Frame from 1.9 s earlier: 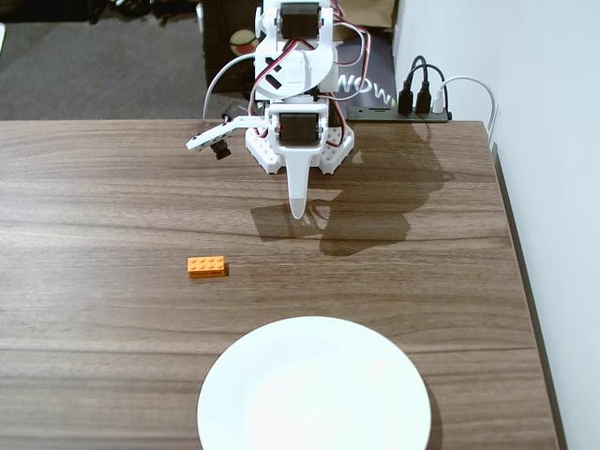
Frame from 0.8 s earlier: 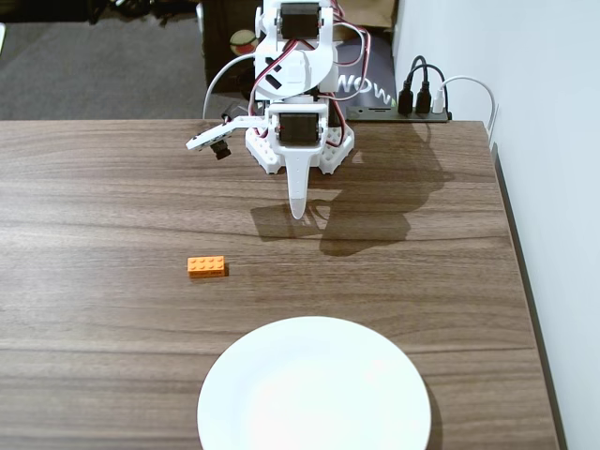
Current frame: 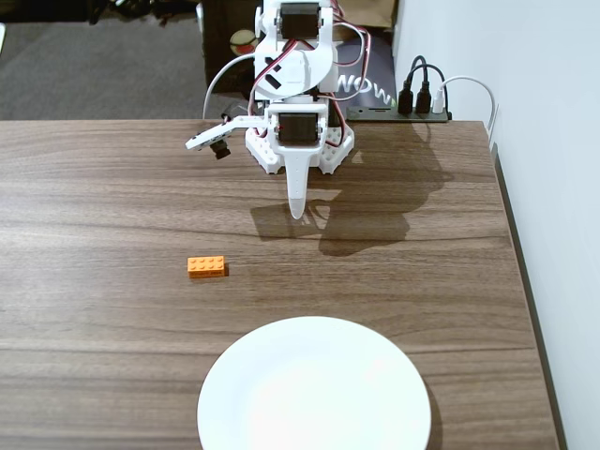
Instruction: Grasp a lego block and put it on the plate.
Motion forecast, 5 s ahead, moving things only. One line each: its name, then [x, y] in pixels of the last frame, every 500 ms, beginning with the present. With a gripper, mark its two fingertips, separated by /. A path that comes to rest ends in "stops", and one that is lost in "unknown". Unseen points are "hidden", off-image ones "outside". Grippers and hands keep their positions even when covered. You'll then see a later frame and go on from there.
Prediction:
gripper: [297, 217]/[297, 217] [288, 217]/[288, 217] [287, 217]/[287, 217] [272, 215]/[272, 215] [262, 215]/[262, 215] [241, 207]/[241, 207] [237, 195]/[237, 195] [227, 195]/[227, 195] [212, 190]/[212, 190] [194, 205]/[194, 205] [199, 210]/[199, 210]

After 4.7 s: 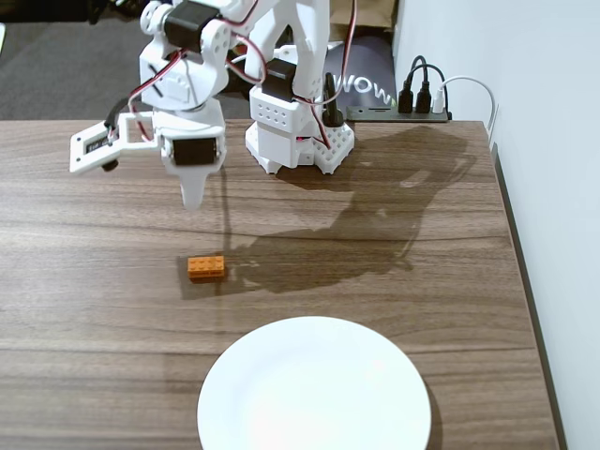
orange lego block: [206, 267] [206, 267] [206, 267] [206, 267] [206, 267] [206, 267] [206, 264] [204, 261] [214, 264] [243, 266] [267, 279]
gripper: [190, 211]/[190, 211] [202, 213]/[202, 213] [209, 222]/[211, 237] [215, 223]/[227, 263] [200, 238]/[217, 277] [199, 248]/[217, 286] [198, 257]/[210, 281] [199, 259]/[204, 268] [208, 264]/[214, 272] [232, 270]/[243, 275] [260, 284]/[273, 286]

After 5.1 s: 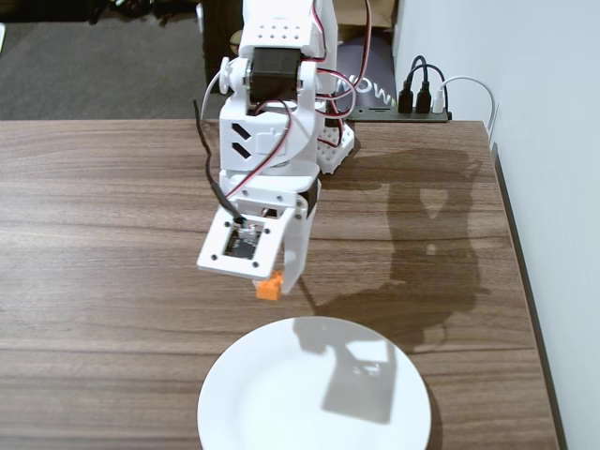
orange lego block: [271, 282] [283, 318] [300, 360] [310, 360] [317, 378] stops
gripper: [263, 291]/[277, 293] [275, 332]/[289, 333] [293, 370]/[306, 371] [304, 366]/[318, 368] [305, 361]/[338, 365] [324, 319]/[350, 323] [339, 260]/[339, 261] [337, 244]/[337, 244] [302, 238]/[302, 238] [298, 221]/[298, 221] [297, 217]/[297, 217]

